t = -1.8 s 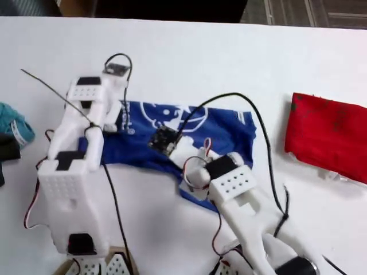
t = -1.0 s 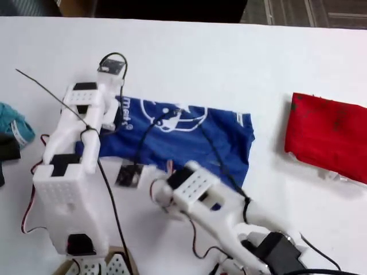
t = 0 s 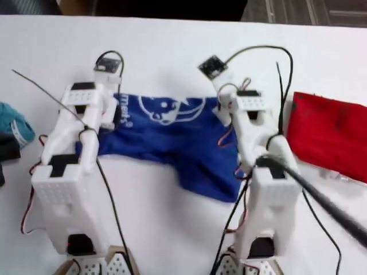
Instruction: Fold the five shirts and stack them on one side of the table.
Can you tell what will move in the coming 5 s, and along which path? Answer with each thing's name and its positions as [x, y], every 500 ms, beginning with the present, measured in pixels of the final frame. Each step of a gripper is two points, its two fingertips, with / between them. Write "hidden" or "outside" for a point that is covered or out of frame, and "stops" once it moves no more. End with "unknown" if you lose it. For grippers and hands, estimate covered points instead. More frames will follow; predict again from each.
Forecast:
blue printed shirt: [171, 137] [169, 132] [169, 128] stops
right gripper: [224, 121]/[230, 117] [215, 104]/[222, 100] [198, 103]/[206, 99] [182, 130]/[190, 124] [183, 162]/[192, 155] [183, 169]/[193, 161] [182, 163]/[193, 156] [186, 158]/[198, 150] [190, 155]/[202, 147] [182, 165]/[195, 156] [186, 179]/[196, 168]

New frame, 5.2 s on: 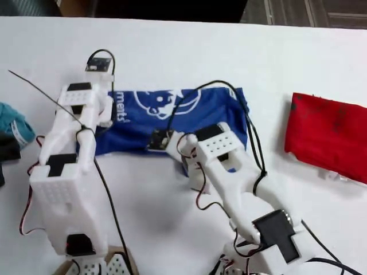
blue printed shirt: [169, 128] [169, 129] [169, 130] [168, 131] [166, 127] [163, 121] stops
right gripper: [192, 184]/[201, 171] [197, 182]/[205, 172] [199, 181]/[204, 176] [199, 169]/[204, 164] [198, 138]/[203, 134] [201, 111]/[207, 106] [204, 104]/[213, 97] [220, 95]/[231, 89] [222, 125]/[233, 119] [217, 127]/[229, 121] [214, 119]/[225, 112]

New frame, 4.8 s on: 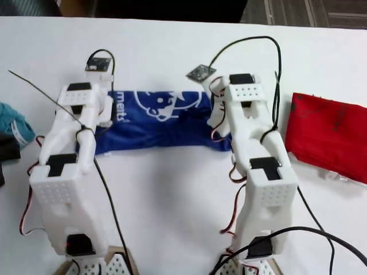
right gripper: [214, 125]/[225, 119] [213, 108]/[225, 102] [213, 105]/[225, 99] [227, 112]/[239, 106] [233, 119]/[244, 113] [224, 108]/[233, 102] [216, 101]/[224, 96] [212, 98]/[220, 94] [201, 96]/[209, 91] [169, 107]/[176, 102] [174, 97]/[182, 91]

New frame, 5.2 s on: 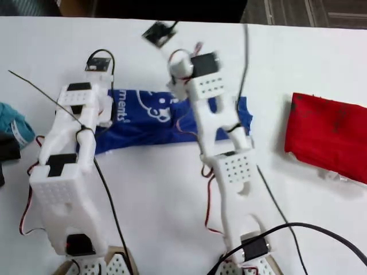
blue printed shirt: [161, 118] [161, 118] [161, 118] [161, 118] [161, 118] [161, 118] [161, 118] [156, 118] [133, 120] [133, 120] [144, 118]
left gripper: [105, 126]/[99, 125] [99, 105]/[83, 109] [84, 110]/[69, 113] [84, 117]/[72, 119] [86, 108]/[70, 111] [87, 109]/[75, 112] [89, 116]/[83, 117] [87, 117]/[81, 117] [63, 120]/[57, 121] [77, 114]/[71, 115] [110, 103]/[105, 103]
right gripper: [177, 92]/[184, 87] [198, 102]/[205, 97] [220, 104]/[227, 101] [224, 106]/[231, 103] [224, 106]/[231, 103] [224, 106]/[231, 103] [224, 106]/[231, 103] [224, 104]/[231, 101] [223, 100]/[231, 97] [222, 122]/[230, 120] [230, 166]/[237, 164]

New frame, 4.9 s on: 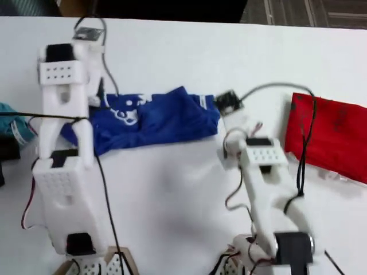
blue printed shirt: [140, 119] [160, 117] [173, 116] [177, 117] [179, 117] [179, 117] [177, 119] [175, 118] stops
left gripper: [99, 104]/[93, 104] [152, 102]/[146, 100] [189, 102]/[184, 99] [203, 104]/[198, 102] [212, 107]/[206, 104] [217, 110]/[210, 106] [221, 109]/[201, 99] [187, 107]/[171, 101] [152, 105]/[141, 103] [141, 104]/[130, 103] [134, 104]/[124, 103]
right gripper: [225, 159]/[232, 156] [244, 191]/[252, 189] [247, 195]/[255, 194] [247, 195]/[255, 194] [247, 195]/[255, 194] [247, 195]/[255, 194] [245, 195]/[254, 194] [222, 169]/[232, 165] [200, 143]/[210, 136] [188, 130]/[199, 123] [180, 121]/[190, 115]

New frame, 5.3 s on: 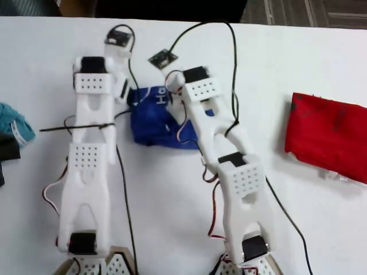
left gripper: [131, 103]/[120, 103] [132, 106]/[122, 105] [133, 109]/[123, 108] [133, 109]/[123, 108] [133, 109]/[123, 108] [133, 109]/[123, 108] [133, 109]/[123, 108] [135, 109]/[124, 108] [135, 104]/[124, 102] [139, 118]/[127, 115] [145, 129]/[133, 125]
right gripper: [174, 115]/[184, 109] [170, 110]/[179, 104] [165, 105]/[175, 99] [167, 116]/[177, 110] [192, 115]/[202, 110] [197, 117]/[208, 112] [190, 95]/[203, 90] [206, 100]/[216, 95] [210, 92]/[220, 88] [209, 94]/[219, 90] [208, 97]/[218, 93]

